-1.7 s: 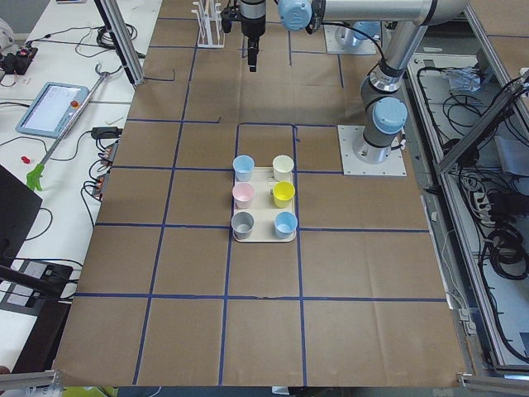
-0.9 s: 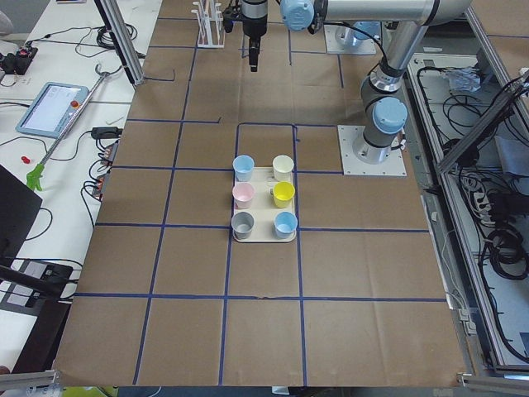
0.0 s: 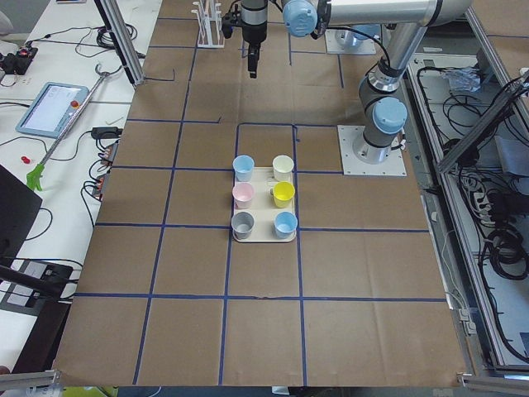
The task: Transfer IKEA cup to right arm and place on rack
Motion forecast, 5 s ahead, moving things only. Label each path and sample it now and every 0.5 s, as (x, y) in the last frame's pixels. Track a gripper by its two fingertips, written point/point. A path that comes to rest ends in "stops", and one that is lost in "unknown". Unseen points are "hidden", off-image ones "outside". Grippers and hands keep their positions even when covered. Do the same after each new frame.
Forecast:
light blue cup: (244, 168) (244, 168) (244, 168) (244, 168) (244, 168) (244, 168) (245, 168) (243, 168) (238, 165) (221, 136) (203, 108)
robot's left gripper: (254, 77)/(257, 60) (251, 104)/(254, 85) (249, 132)/(253, 112) (246, 150)/(248, 130) (245, 162)/(247, 143) (250, 165)/(252, 146) (252, 167)/(253, 150) (250, 163)/(251, 158) (241, 159)/(241, 159) (227, 140)/(228, 140) (210, 106)/(210, 105)
robot's right gripper: outside outside outside outside outside outside outside outside outside outside (236, 2)/outside

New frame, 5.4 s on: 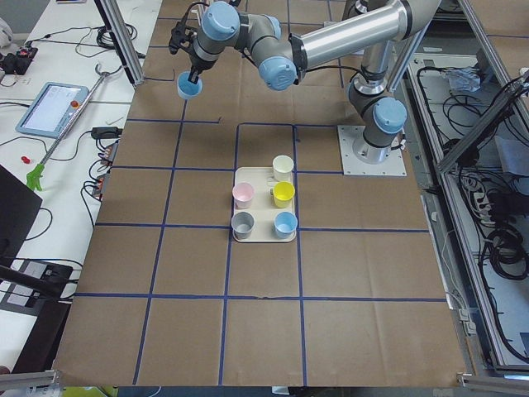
light blue cup: (189, 85) (197, 65) (205, 45) (213, 33) (221, 32) (229, 31) (230, 29) stops
robot's left gripper: (193, 76)/(193, 75) (191, 50)/(191, 50) (211, 38)/(211, 38) (234, 26)/(235, 26) (240, 29)/(240, 28) (240, 28)/(241, 28) (241, 28)/(241, 28) stops
robot's right gripper: (231, 8)/(236, 7) (228, 0)/(235, 11) outside/(236, 11) outside/(233, 8) outside/(233, 16) (227, 5)/(237, 26) (227, 10)/(237, 30) (223, 14)/(233, 35) (220, 14)/(231, 34) (220, 16)/(229, 34) (221, 20)/(228, 34)

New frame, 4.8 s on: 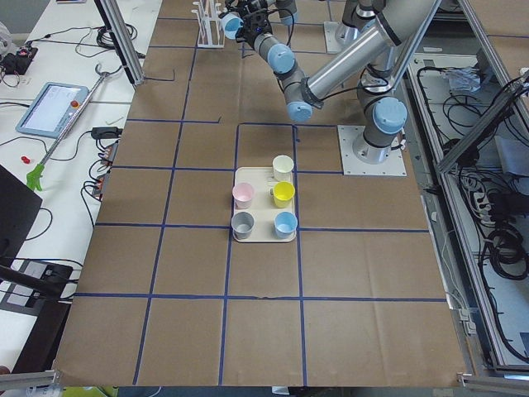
light blue cup: (232, 26) (232, 26) (228, 23) (223, 18) (215, 10) (207, 2) (198, 0) (192, 0) (195, 4) (195, 11) (195, 19)
robot's left gripper: (242, 24)/(243, 24) (241, 24)/(242, 23) (233, 26)/(249, 20) (225, 35)/(245, 25) (208, 61)/(224, 48) (193, 74)/(204, 57) (206, 69)/(212, 53) (241, 67)/(244, 51) (250, 73)/(253, 57) (265, 105)/(267, 87) (281, 135)/(282, 116)
robot's right gripper: (221, 19)/(227, 33) (221, 21)/(228, 35) (220, 21)/(227, 35) (213, 12)/(219, 26) outside/(207, 8) outside outside outside outside stops

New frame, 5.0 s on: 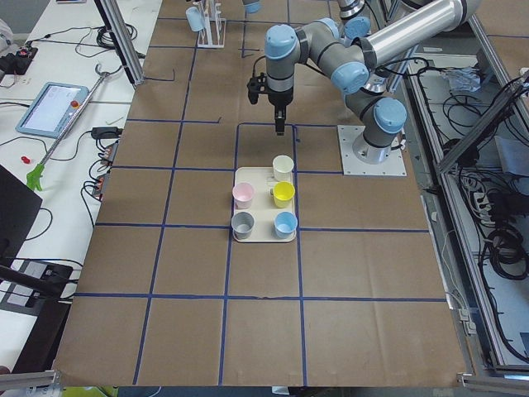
cream cup: (283, 168) (283, 168) (283, 168) (283, 168) (282, 168) (281, 169) (269, 160) (246, 138) (222, 116) (199, 86) (180, 50)
robot's left gripper: (280, 133)/(281, 113) (284, 152)/(285, 132) (284, 161)/(284, 142) (283, 166)/(283, 147) (282, 168)/(283, 151) (282, 165)/(282, 160) (275, 161)/(275, 160) (258, 141)/(258, 141) (233, 121)/(233, 121) (202, 75)/(202, 75) (189, 45)/(189, 45)
robot's right gripper: outside outside outside outside outside outside outside outside outside outside outside/(229, 2)

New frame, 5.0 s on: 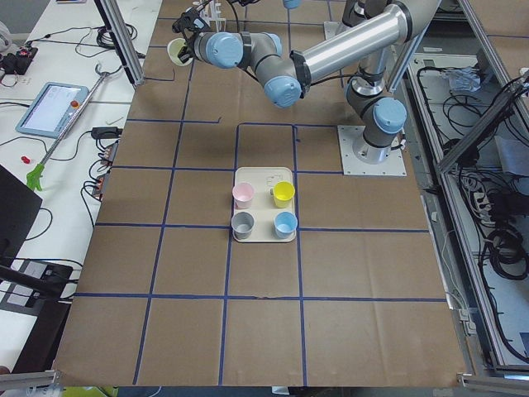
cream cup: (179, 51) (191, 42) (202, 34) (211, 28) (217, 27) stops
robot's left gripper: (190, 47)/(190, 46) (189, 38)/(189, 37) (208, 38)/(209, 38) (223, 26)/(223, 26) (229, 27)/(230, 27) stops
robot's right gripper: outside/(228, 2) outside/(229, 4) outside/(228, 6) outside/(225, 11) outside/(223, 15) (211, 2)/(221, 23) (210, 6)/(220, 27) (208, 10)/(219, 31) (209, 12)/(220, 33) (209, 15)/(219, 35) (208, 18)/(219, 37)

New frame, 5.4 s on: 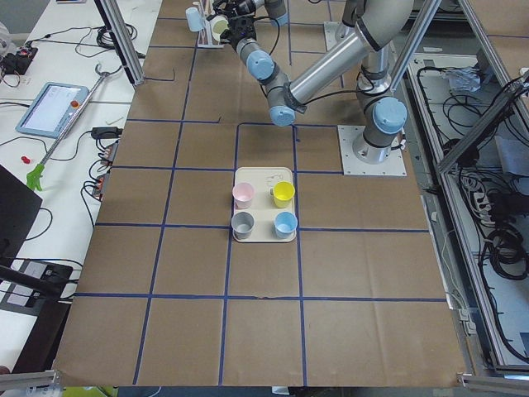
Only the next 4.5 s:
cream cup: (220, 27) (220, 27) (221, 26) (221, 26) (219, 23) (213, 16) (207, 5) hidden hidden hidden
robot's left gripper: (230, 27)/(231, 27) (230, 27)/(230, 26) (229, 27)/(231, 26) (221, 29)/(238, 24) (211, 41)/(232, 32) (197, 64)/(217, 51) (168, 76)/(183, 58) (170, 70)/(180, 52) (211, 61)/(217, 44) (240, 59)/(245, 43)
robot's right gripper: (208, 21)/(218, 38) (208, 23)/(216, 36) (208, 22)/(216, 36) (208, 22)/(216, 36) (207, 20)/(213, 33) (197, 4)/(203, 17) outside outside outside outside

